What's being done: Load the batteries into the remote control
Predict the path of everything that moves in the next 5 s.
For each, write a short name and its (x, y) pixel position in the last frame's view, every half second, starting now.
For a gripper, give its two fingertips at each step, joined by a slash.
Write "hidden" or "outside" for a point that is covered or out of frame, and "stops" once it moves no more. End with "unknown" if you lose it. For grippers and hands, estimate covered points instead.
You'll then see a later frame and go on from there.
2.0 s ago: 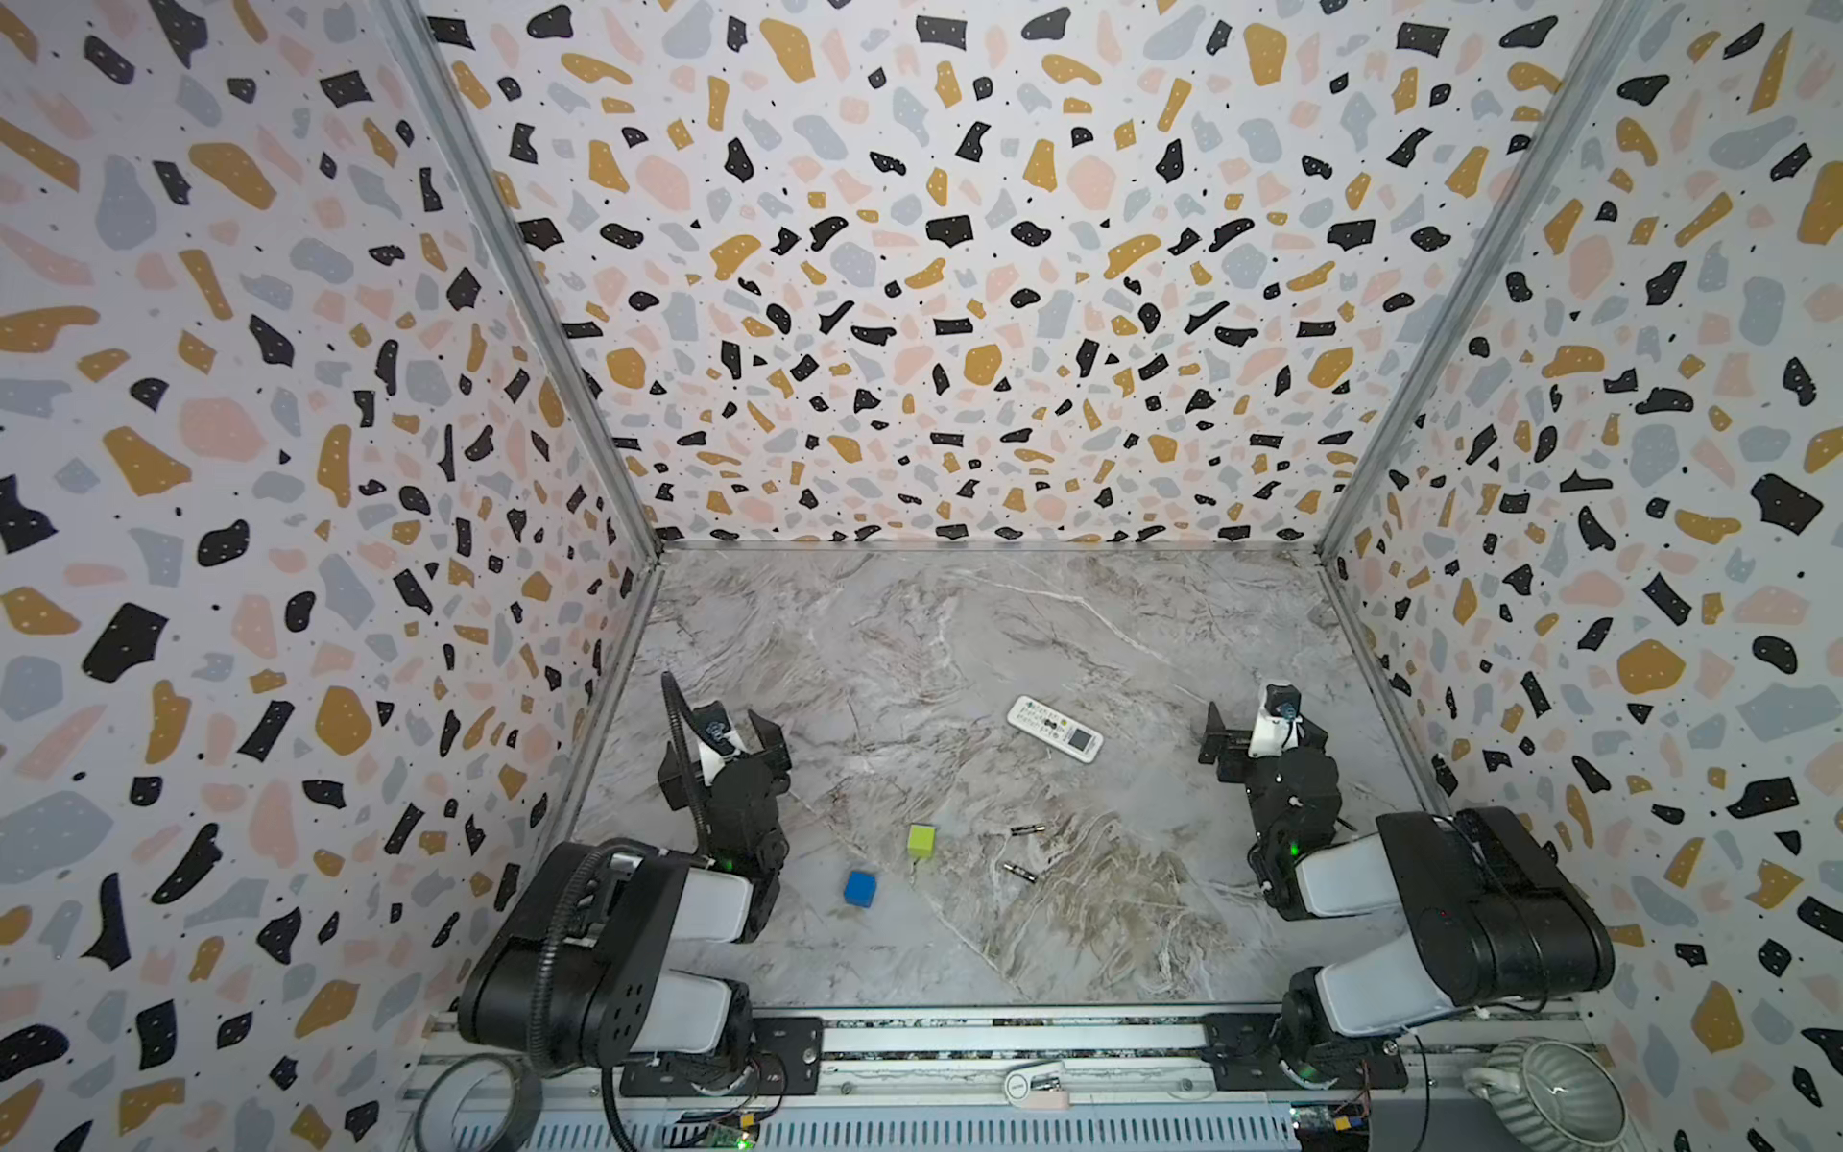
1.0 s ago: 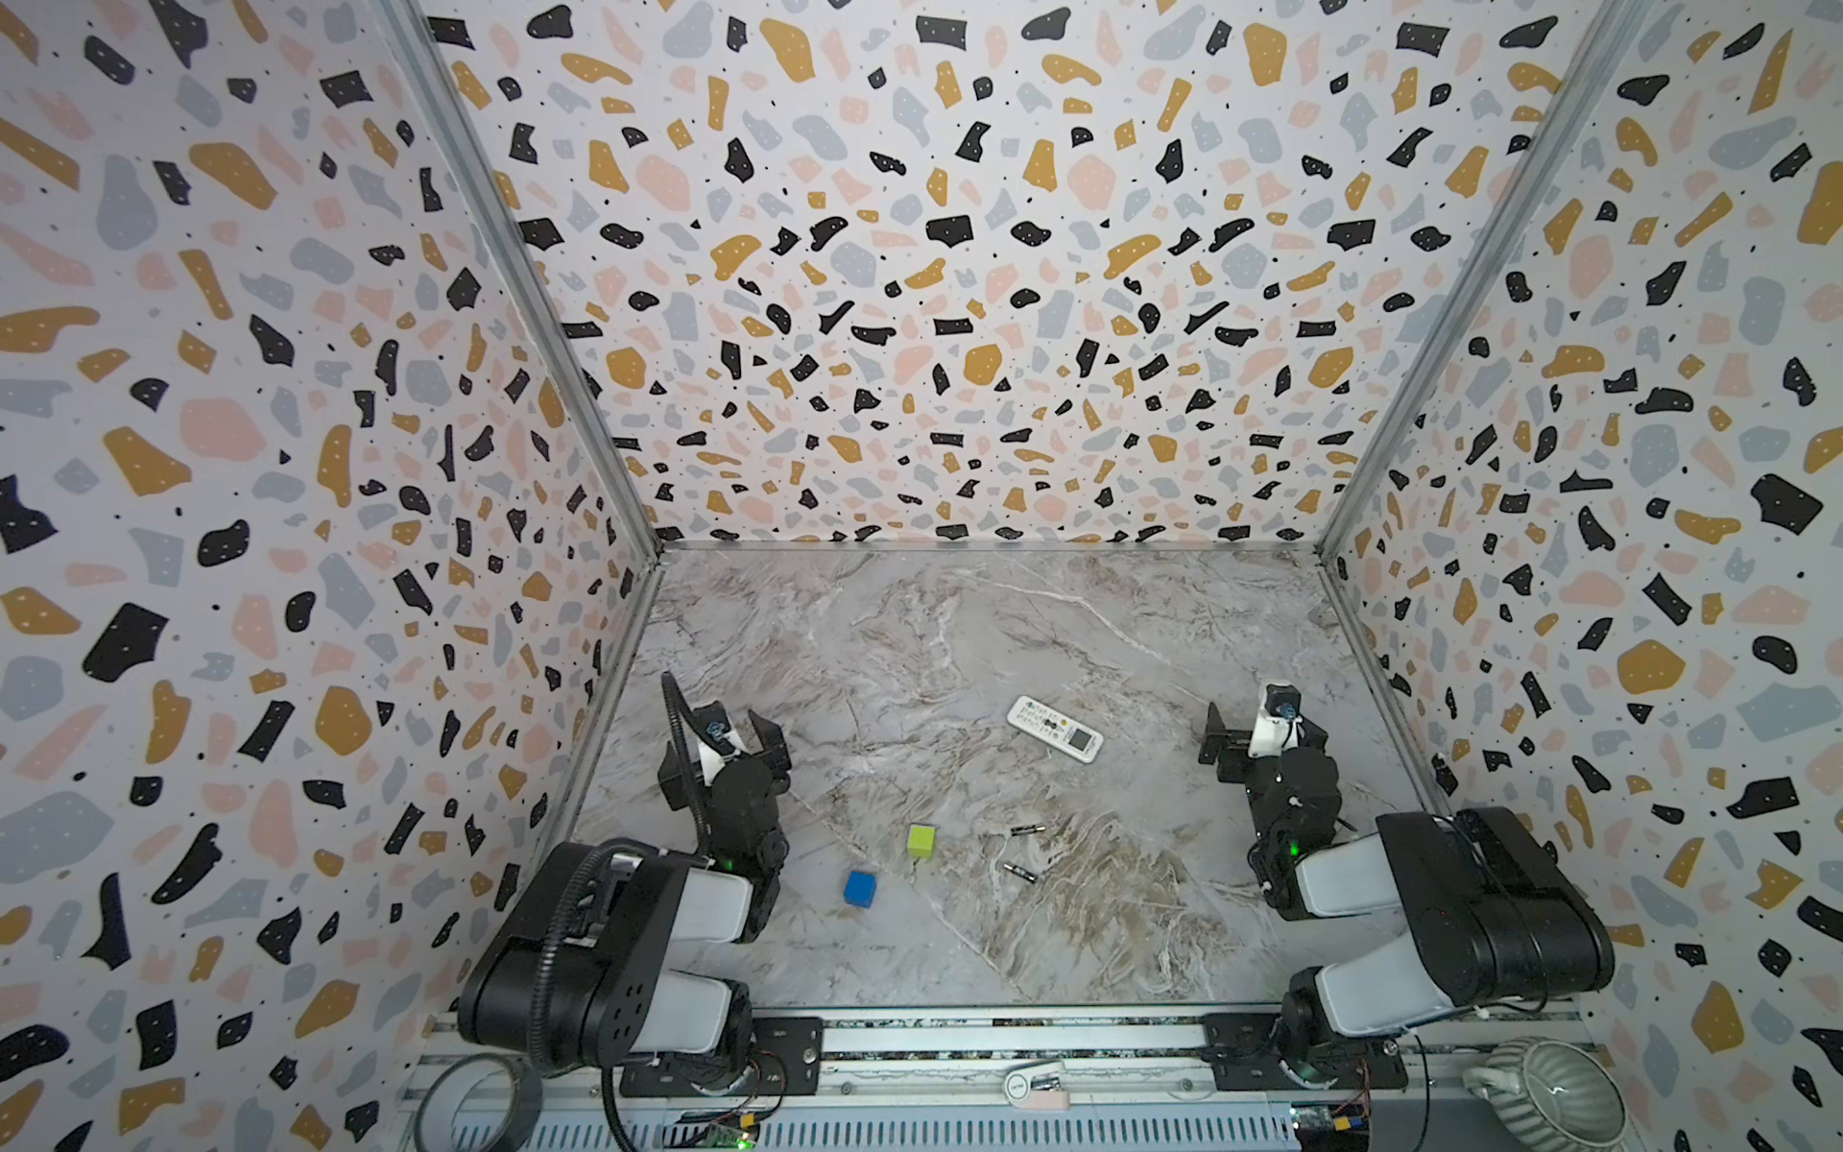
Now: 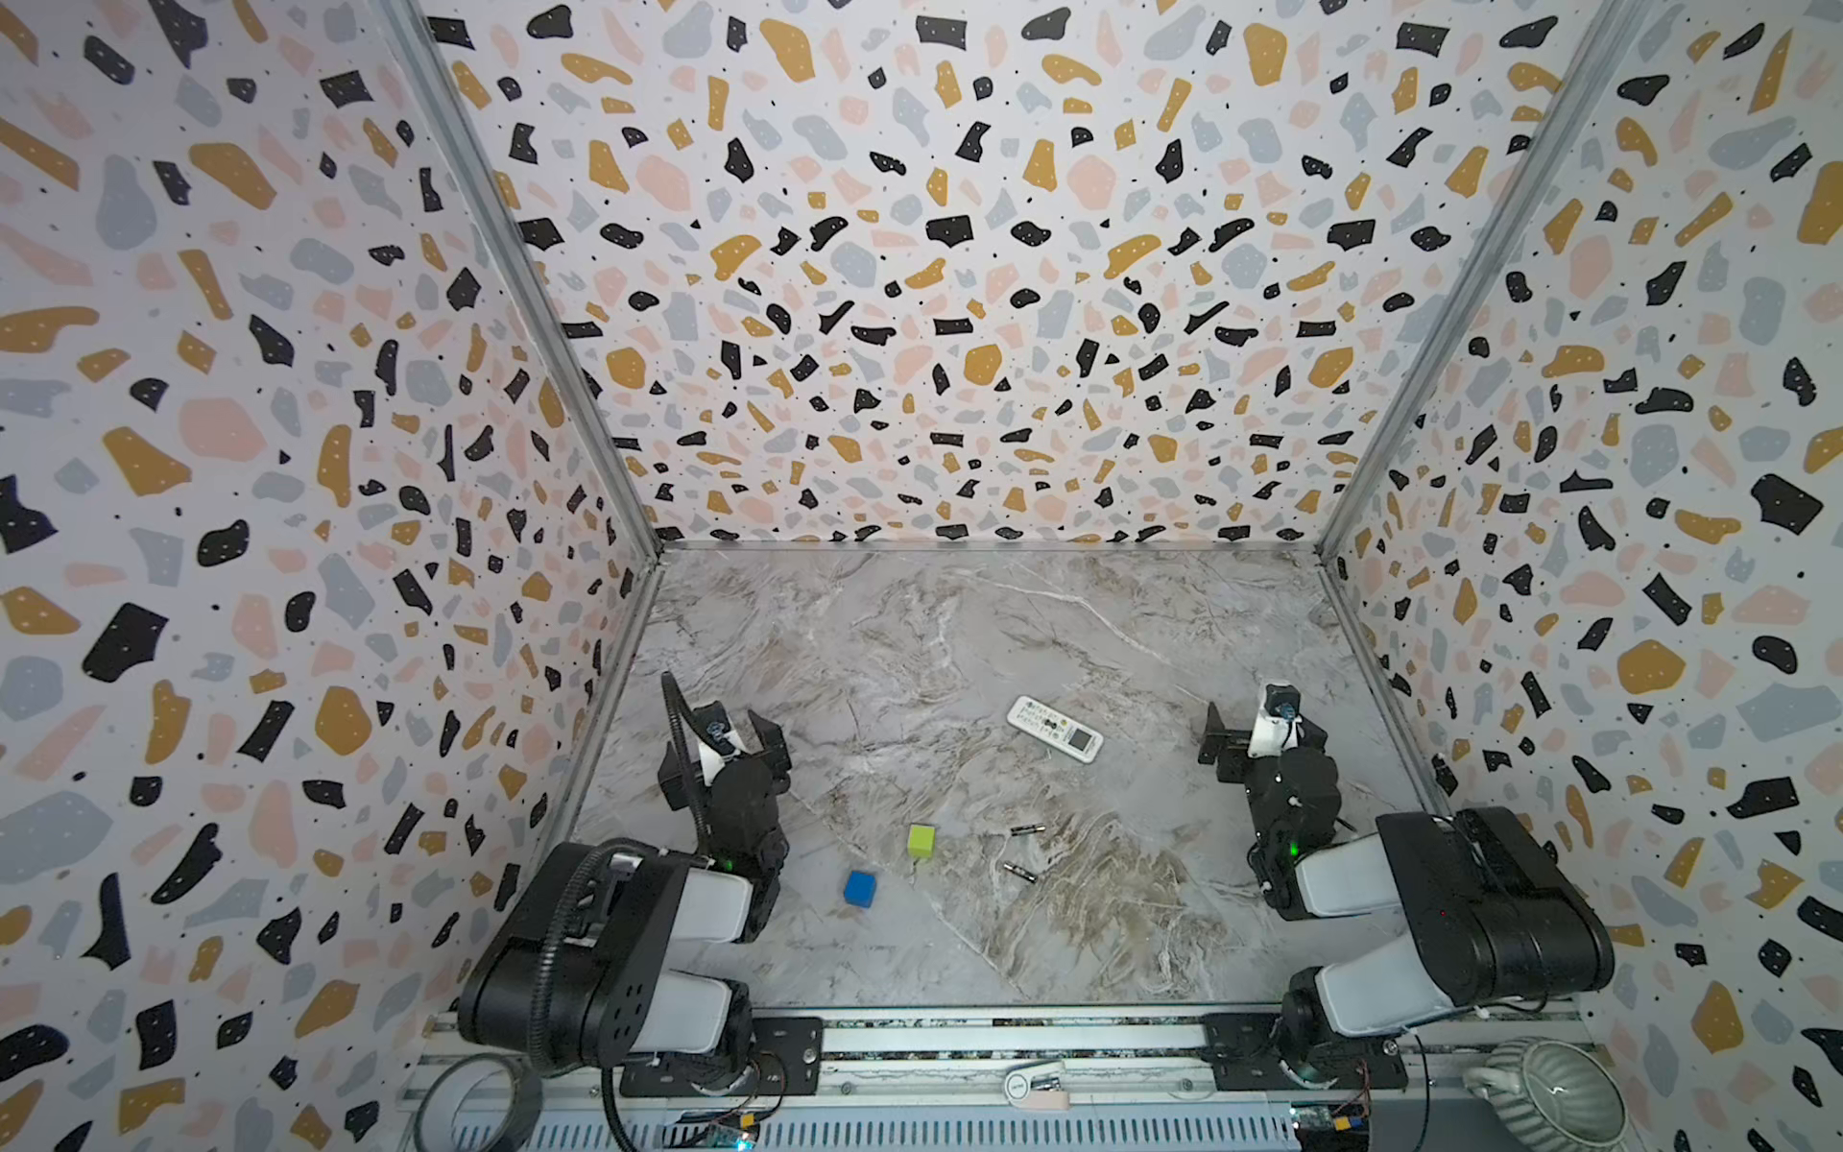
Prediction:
robot's left gripper: (670, 746)/(747, 716) (670, 746)/(747, 716) (713, 662)/(793, 645) (912, 717)/(979, 740) (1016, 664)/(1076, 690) (1007, 683)/(1059, 688) (1016, 708)/(1060, 712) (1018, 721)/(1056, 725) (996, 767)/(1038, 772) (973, 723)/(1038, 747) (1043, 710)/(1090, 759)
robot's right gripper: (1215, 706)/(1289, 711) (1214, 706)/(1288, 710) (1179, 652)/(1257, 647) (1088, 680)/(1146, 657) (1106, 724)/(1152, 716) (1076, 760)/(1116, 754) (1064, 764)/(1104, 759) (1058, 758)/(1101, 752) (1051, 757)/(1095, 748) (1083, 732)/(1128, 722) (1147, 739)/(1193, 742)

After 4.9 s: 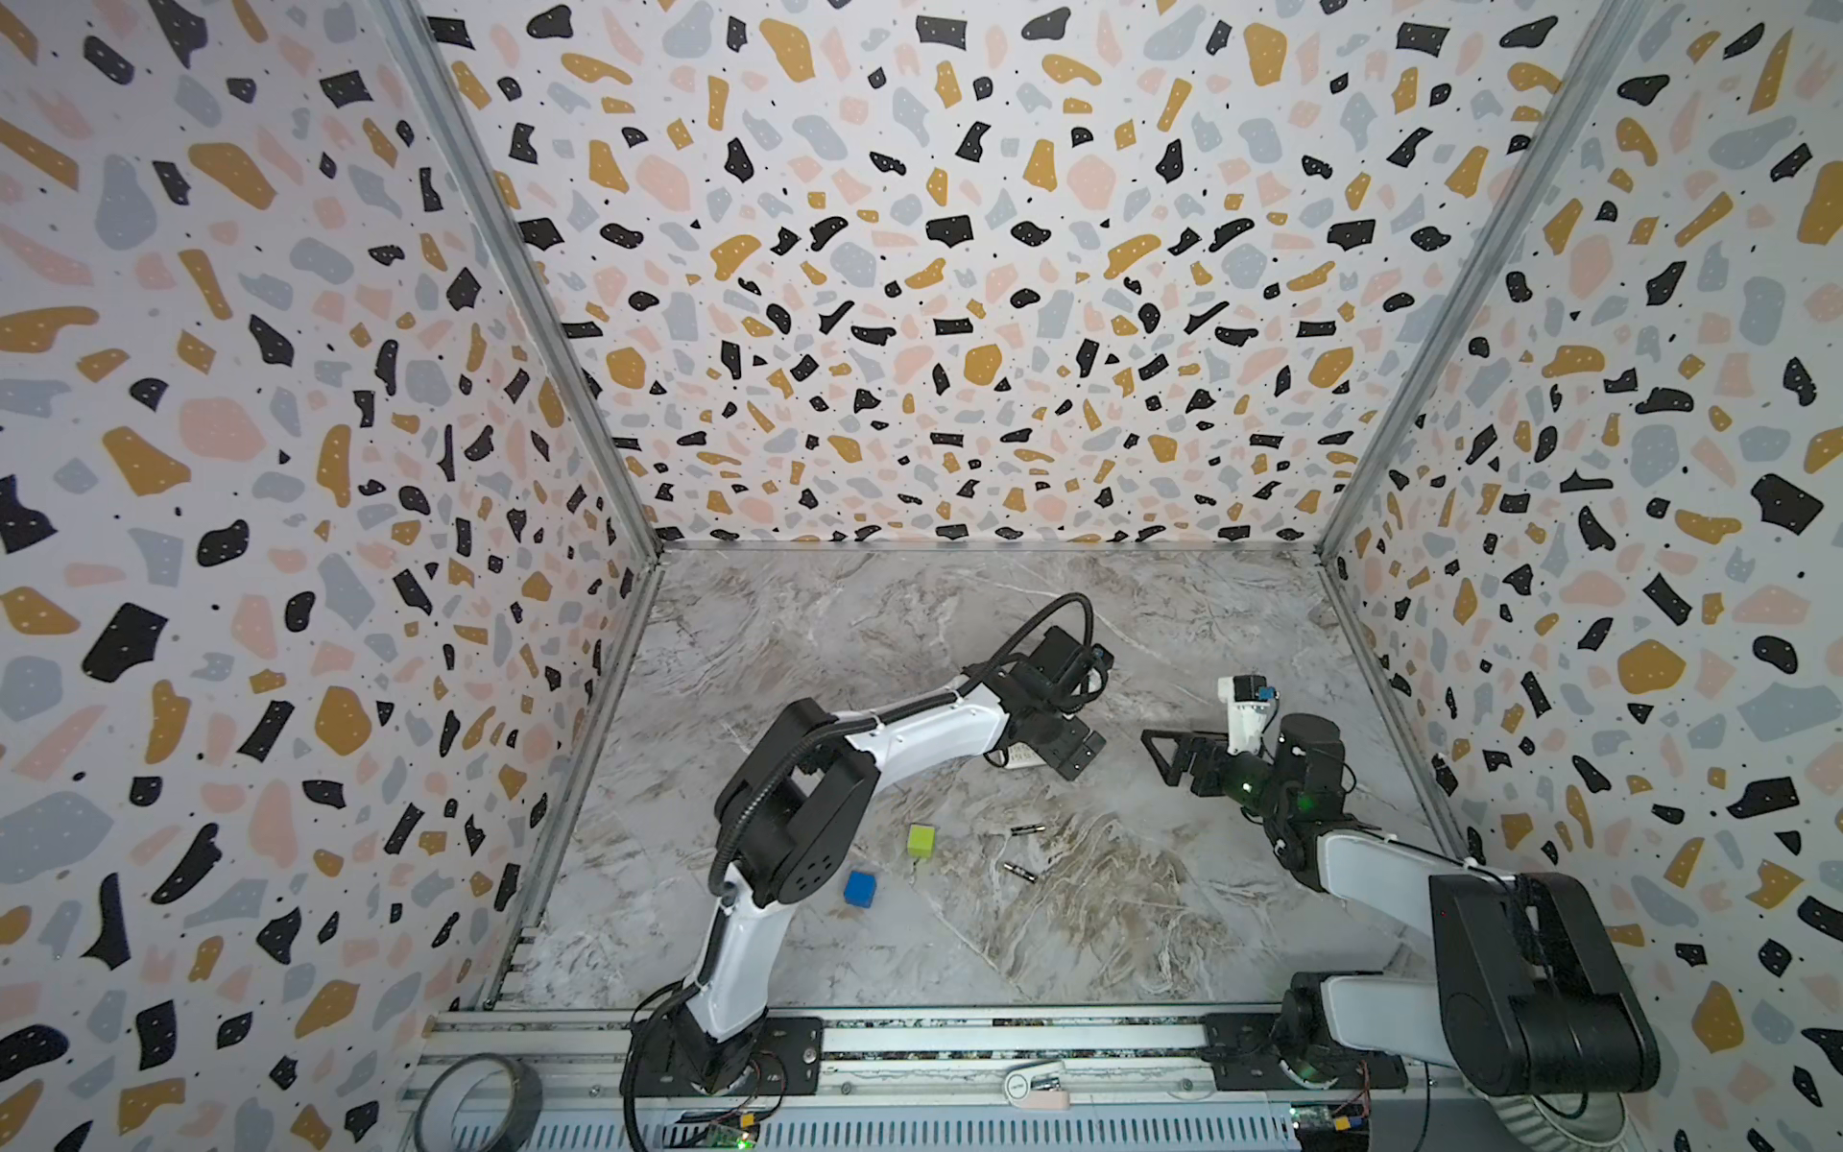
white remote control: (1048, 749) (1048, 748) (1049, 747) (1045, 742) (1024, 719) (1043, 703) stops
robot's left gripper: (1039, 706)/(1090, 756) (1056, 720)/(1092, 769) (1065, 725)/(1086, 757) (1064, 721)/(1086, 747) (1037, 676)/(1068, 690) (1048, 663)/(1075, 677) (1056, 663)/(1074, 683) (1063, 660)/(1077, 683) (1063, 659)/(1078, 681) (1063, 657)/(1077, 679) (1029, 654)/(1075, 685)
robot's right gripper: (1143, 735)/(1189, 737) (1149, 737)/(1194, 740) (1151, 734)/(1195, 736) (1153, 731)/(1196, 733) (1126, 731)/(1164, 714) (1076, 772)/(1091, 719) (1059, 760)/(1060, 704) (1046, 758)/(1041, 707) (1043, 757)/(1035, 717) (1043, 753)/(1036, 723) (1038, 738)/(1046, 710)

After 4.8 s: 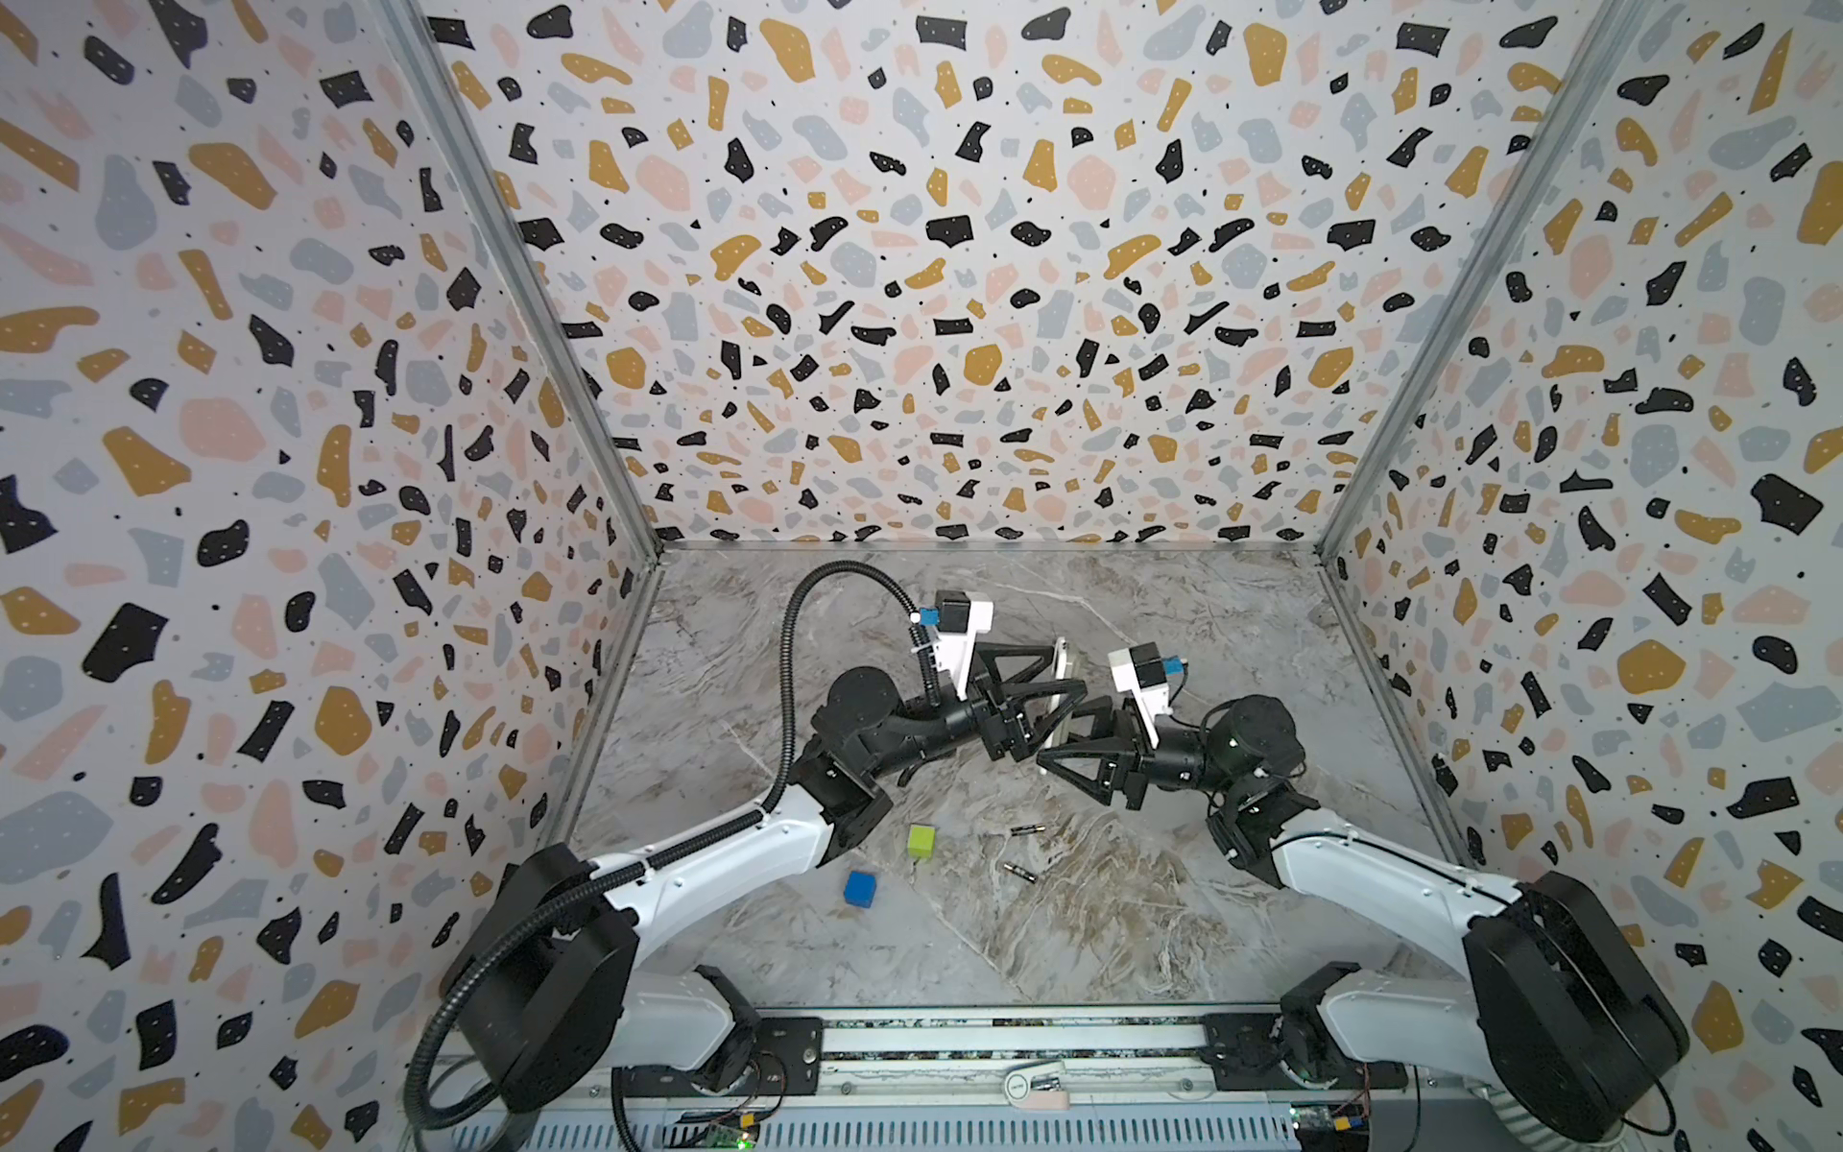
white remote control: (1054, 708) (1049, 707) (1043, 706) (1047, 706) (1021, 713) (987, 722) (977, 770) (971, 813) (964, 828) stops
robot's left gripper: (1053, 652)/(1083, 686) (1003, 655)/(1060, 682) (1021, 675)/(1060, 685) (1040, 670)/(1067, 675) (1046, 668)/(1061, 672) (1001, 671)/(1015, 672) (986, 729)/(998, 732) (982, 769)/(991, 770) (972, 792)/(982, 793) stops
robot's right gripper: (1039, 751)/(1037, 722) (1033, 736)/(1050, 710) (1030, 745)/(1052, 719) (1030, 748)/(1053, 722) (1030, 750)/(1054, 724) (1017, 766)/(1049, 720) (1025, 821)/(1047, 752) (989, 880)/(1001, 810) (981, 889)/(988, 835) stops

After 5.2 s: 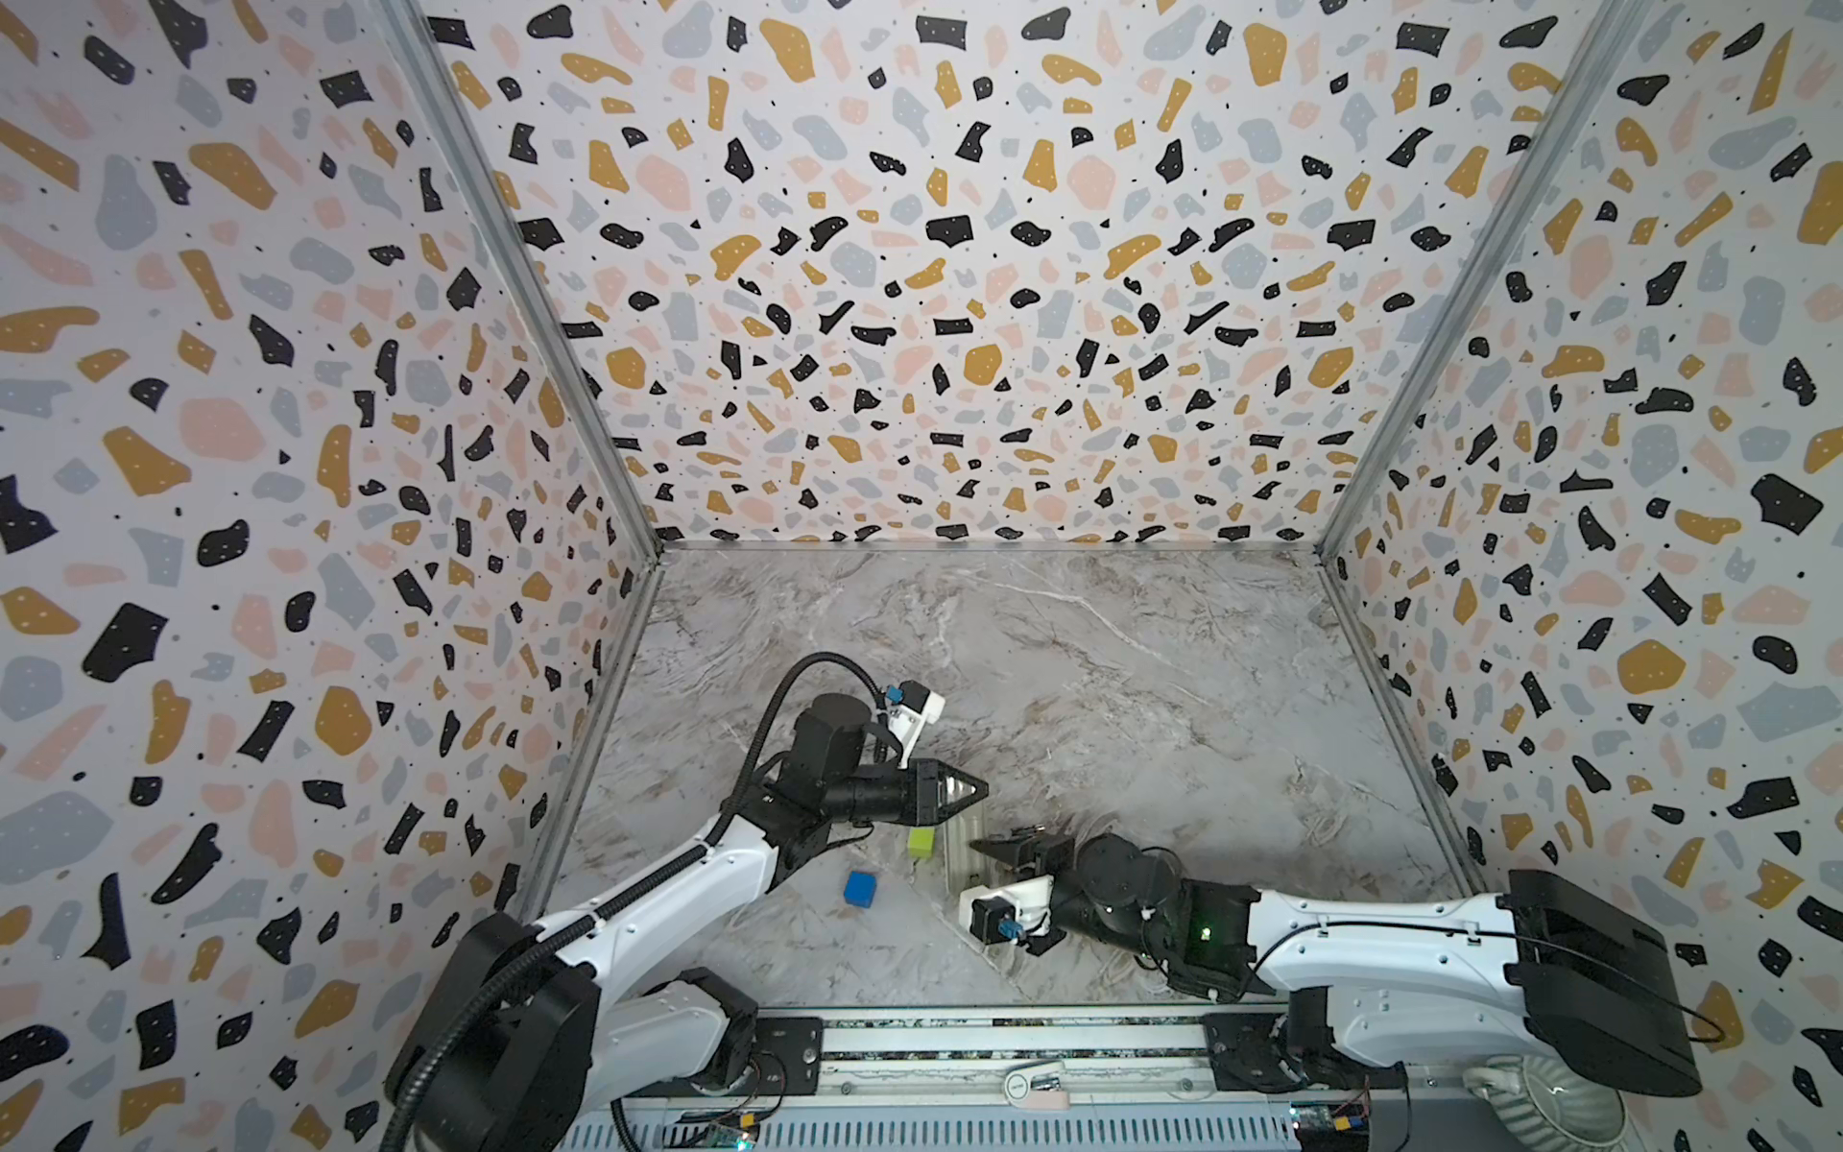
robot's right gripper: (970, 888)/(975, 842) (971, 882)/(975, 839) (972, 880)/(977, 838) (967, 878)/(972, 839) (970, 871)/(976, 832) (974, 863)/(982, 826) (980, 844)/(991, 807) (969, 872)/(981, 819) (968, 894)/(974, 839) (968, 889)/(974, 838) (969, 878)/(976, 832)

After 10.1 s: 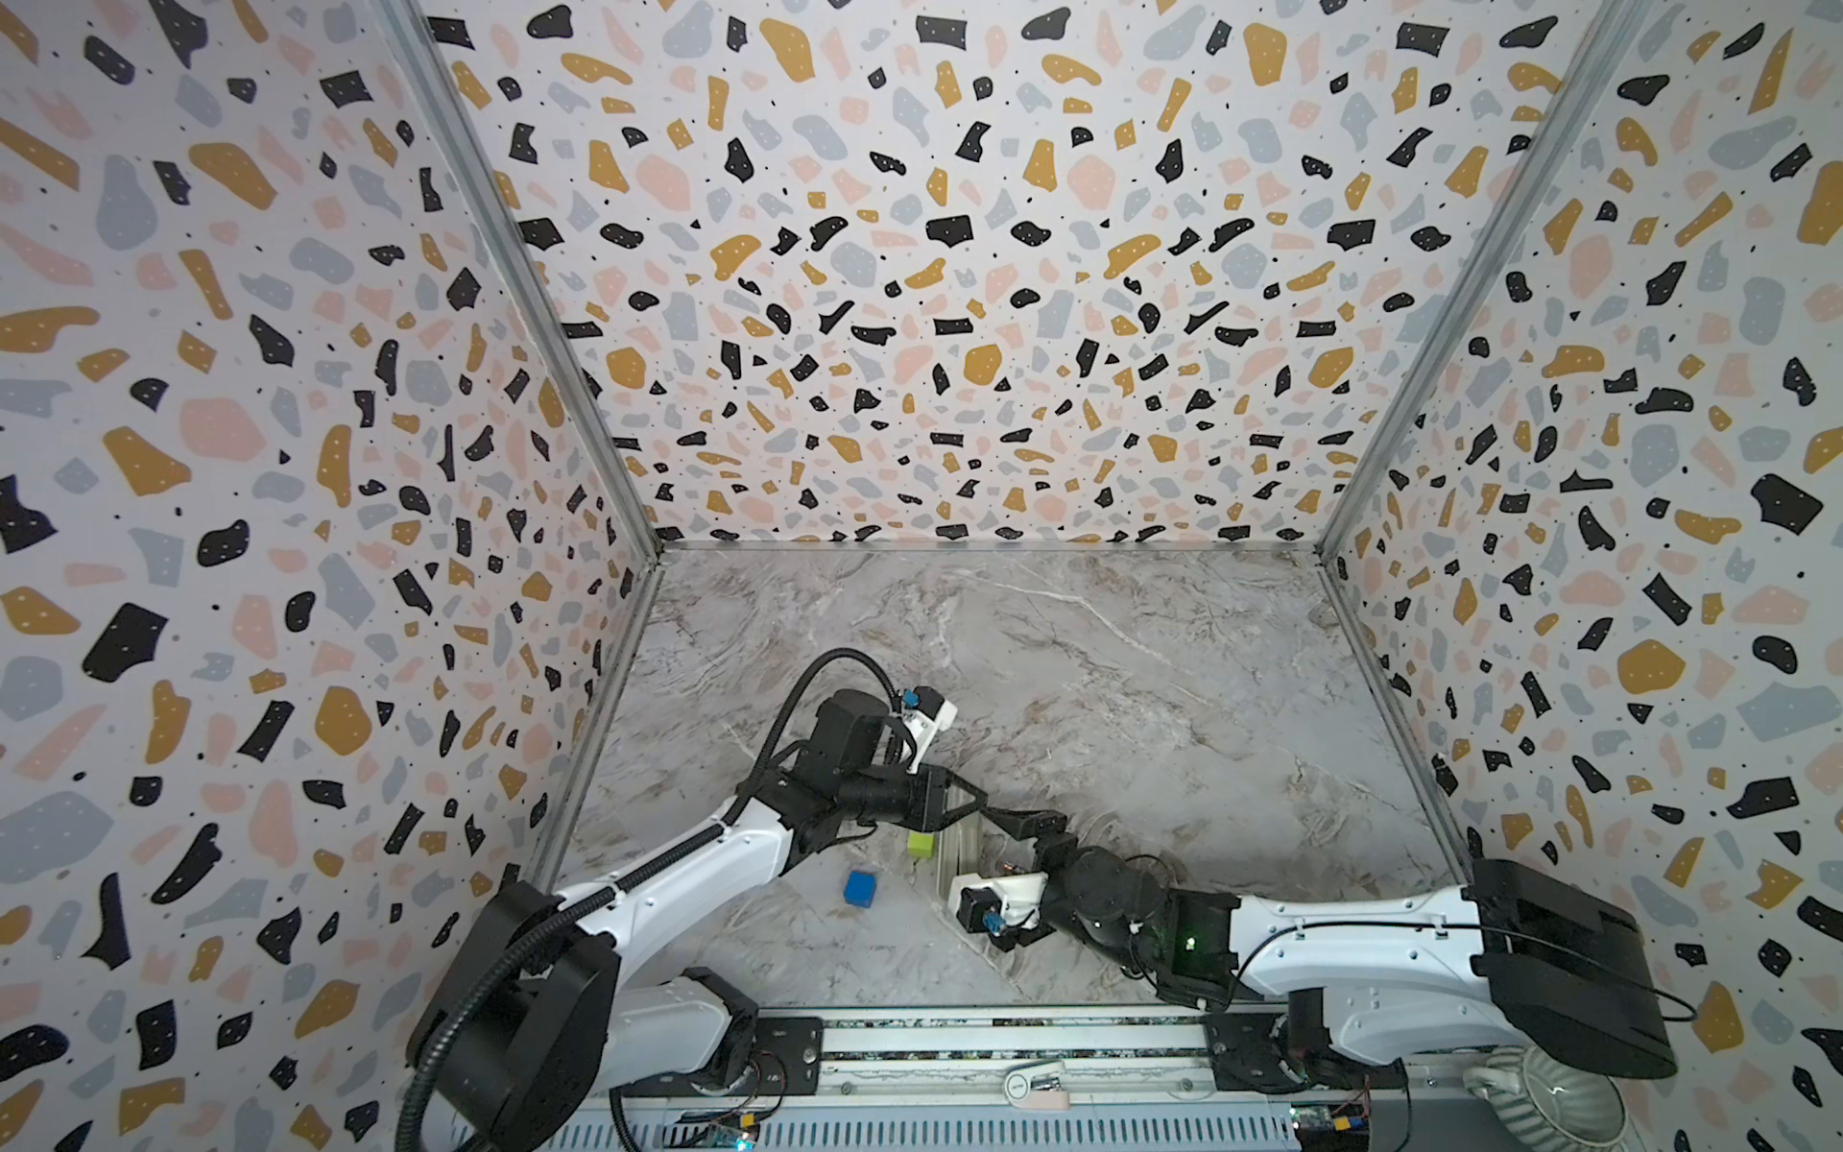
white remote control: (959, 841) (959, 841) (959, 841) (955, 837) (952, 834) (950, 820) (953, 814) (952, 799) (939, 772) (931, 752) (919, 795)
robot's left gripper: (975, 801)/(985, 804) (974, 801)/(985, 803) (973, 800)/(983, 802) (966, 798)/(976, 799) (963, 793)/(974, 793) (972, 783)/(983, 784) (969, 780)/(979, 780) (965, 757)/(976, 756) (948, 738)/(958, 736) (940, 716)/(950, 715) (923, 753)/(933, 752)
robot's right gripper: (969, 880)/(986, 806) (969, 880)/(986, 806) (972, 879)/(989, 806) (971, 873)/(991, 800) (974, 867)/(993, 795) (977, 859)/(997, 790) (978, 853)/(1000, 783) (979, 854)/(1000, 785) (978, 863)/(996, 794) (974, 863)/(993, 793) (995, 795)/(1028, 736)

